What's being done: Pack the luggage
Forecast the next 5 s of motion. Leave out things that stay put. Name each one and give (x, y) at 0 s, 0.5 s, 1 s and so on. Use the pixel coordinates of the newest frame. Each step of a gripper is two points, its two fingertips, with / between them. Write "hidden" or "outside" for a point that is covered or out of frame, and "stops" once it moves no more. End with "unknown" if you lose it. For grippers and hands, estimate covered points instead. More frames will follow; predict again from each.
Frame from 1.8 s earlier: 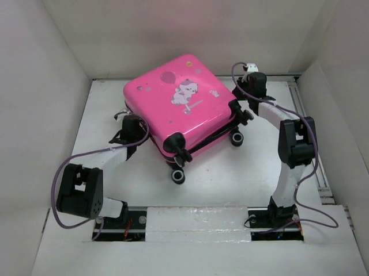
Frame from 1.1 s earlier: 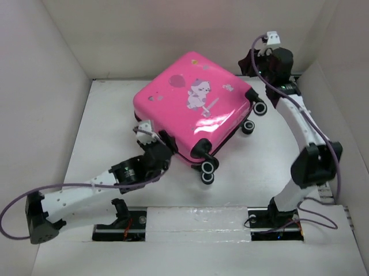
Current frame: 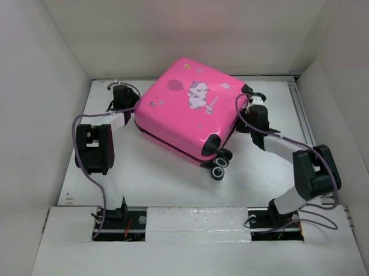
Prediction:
pink wheeled suitcase: (192, 113) (197, 116) (207, 129) (201, 126) (194, 123) (177, 118) (171, 114) (170, 112) (170, 112) (168, 112) (164, 113)
robot's left gripper: (142, 104)/(145, 100) (155, 143)/(158, 141) (185, 170)/(188, 170) (186, 171)/(190, 171) (191, 171)/(196, 171) (183, 164)/(189, 163) (173, 152)/(181, 151) (173, 152)/(181, 151) (174, 152)/(181, 151) (182, 153)/(189, 153) (176, 152)/(183, 151)
robot's right gripper: (234, 123)/(234, 123) (232, 92)/(232, 92) (199, 72)/(205, 69) (264, 110)/(266, 110) (248, 106)/(250, 106) (220, 111)/(227, 111) (229, 141)/(235, 141) (223, 126)/(227, 123) (222, 133)/(223, 131) (220, 127)/(219, 124) (211, 136)/(211, 134)

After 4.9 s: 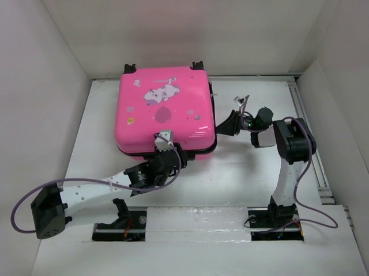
robot's left gripper: (179, 153)/(186, 153) (179, 155)/(184, 155) (186, 158)/(190, 159) stops
robot's right gripper: (215, 132)/(215, 130) (211, 139)/(211, 137) (210, 140)/(210, 139) (208, 152)/(208, 152) (215, 146)/(215, 143) (212, 135)/(212, 132) (209, 137)/(209, 134) (211, 141)/(211, 138) (211, 141)/(210, 138) (209, 141)/(209, 139) (209, 142)/(209, 142)

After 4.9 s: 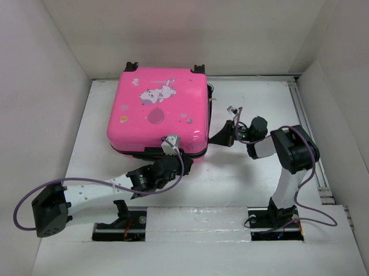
pink wheeled suitcase: (160, 114) (160, 114) (164, 112) (165, 112) (165, 112) (165, 112) (173, 112) (198, 113) (214, 113) (218, 118) (214, 119)
robot's left gripper: (189, 159)/(192, 160) (192, 157)/(195, 157) (198, 153)/(202, 154) (172, 134)/(183, 134) (123, 122)/(135, 112) (95, 105)/(99, 99) (116, 125)/(118, 122) (162, 141)/(164, 139) (175, 146)/(181, 143) (148, 100)/(162, 87) (155, 88)/(166, 75)
robot's right gripper: (208, 141)/(208, 141) (208, 149)/(208, 149) (202, 156)/(202, 156) (208, 152)/(208, 152) (208, 153)/(208, 153) (207, 154)/(207, 154) (210, 153)/(210, 153) (203, 163)/(203, 163) (202, 167)/(202, 167) (207, 175)/(207, 175) (207, 178)/(207, 178)

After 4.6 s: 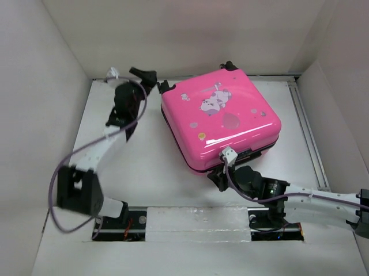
pink wheeled suitcase: (219, 118) (213, 119) (208, 119) (198, 118) (189, 114) (184, 111) stops
robot's left gripper: (143, 87)/(156, 73) (158, 89)/(168, 76) (162, 95)/(167, 86) (136, 111)/(139, 102) (118, 121)/(122, 110) (118, 117)/(124, 107) (118, 118)/(125, 107) (118, 118)/(125, 107) (119, 119)/(125, 108) (117, 121)/(124, 109) (116, 120)/(121, 112)
robot's right gripper: (207, 176)/(207, 176) (207, 178)/(207, 178) (211, 176)/(211, 176) (218, 168)/(218, 168) (223, 148)/(223, 148) (221, 152)/(226, 148) (221, 151)/(224, 148) (219, 150)/(220, 149) (223, 148)/(223, 148) (222, 151)/(222, 151) (221, 150)/(226, 146)

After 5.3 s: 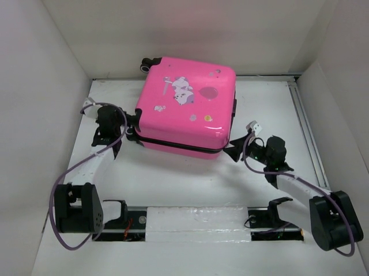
robot's left gripper: (119, 109)/(120, 108) (121, 106)/(122, 104) (132, 124)/(133, 122) (172, 149)/(174, 148) (195, 145)/(196, 145) (206, 148)/(208, 148) (167, 131)/(183, 129) (120, 128)/(127, 112) (126, 117)/(133, 105) (128, 115)/(133, 105) (130, 127)/(135, 117)
robot's right gripper: (223, 148)/(230, 141) (224, 147)/(230, 139) (224, 144)/(225, 143) (225, 143)/(225, 143) (225, 148)/(225, 148) (209, 153)/(209, 153) (201, 152)/(201, 152) (198, 154)/(198, 154) (191, 170)/(201, 157) (226, 116)/(226, 116) (242, 110)/(242, 110)

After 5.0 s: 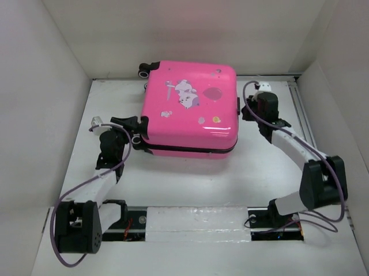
pink wheeled suitcase: (187, 109) (179, 105) (183, 104) (188, 104) (188, 104) (188, 104) (188, 104) (189, 103) (196, 102) stops
robot's left gripper: (130, 127)/(135, 117) (131, 131)/(138, 124) (137, 129)/(146, 122) (157, 134)/(167, 130) (157, 134)/(166, 130) (157, 134)/(167, 130) (159, 134)/(168, 130) (164, 130)/(173, 127) (187, 133)/(196, 131) (176, 119)/(193, 116) (122, 110)/(133, 95)
robot's right gripper: (242, 110)/(242, 110) (222, 92)/(222, 92) (227, 87)/(233, 86) (234, 100)/(241, 96) (231, 132)/(237, 130) (229, 126)/(233, 124) (230, 124)/(230, 124) (215, 133)/(215, 133) (191, 155)/(191, 155) (183, 171)/(190, 164) (197, 157)/(197, 157)

